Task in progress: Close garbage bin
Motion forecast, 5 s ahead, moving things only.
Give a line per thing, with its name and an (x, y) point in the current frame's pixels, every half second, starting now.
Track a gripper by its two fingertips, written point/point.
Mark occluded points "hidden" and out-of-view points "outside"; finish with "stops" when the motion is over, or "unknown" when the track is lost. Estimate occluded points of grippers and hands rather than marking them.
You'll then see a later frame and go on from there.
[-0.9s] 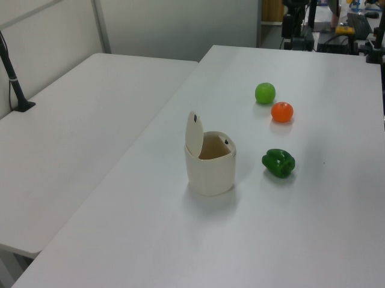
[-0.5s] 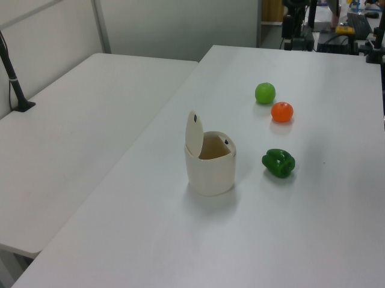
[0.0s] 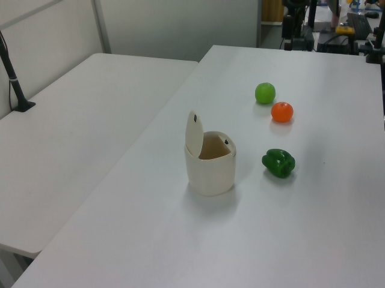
cream garbage bin lid: (194, 134) (194, 134) (194, 134) (194, 134) (194, 134) (194, 134) (194, 134) (194, 134) (194, 134) (196, 135) (202, 137)
gripper: (297, 38)/(289, 50) (297, 39)/(289, 50) (293, 47)/(292, 49) (279, 51)/(279, 51) (241, 64)/(241, 65) (211, 80)/(211, 80) (194, 89)/(194, 89) (179, 108)/(179, 108) (178, 115)/(178, 115) (194, 115)/(194, 115) (203, 118)/(203, 118)

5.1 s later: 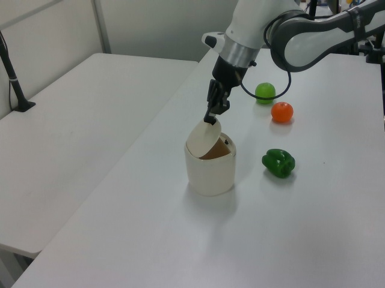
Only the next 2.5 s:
cream garbage bin lid: (203, 137) (208, 141) (210, 146) stops
gripper: (207, 120)/(207, 121) (216, 128)/(216, 128) (218, 140)/(218, 140) (218, 141)/(218, 141) (224, 129)/(224, 129) (258, 76)/(258, 76)

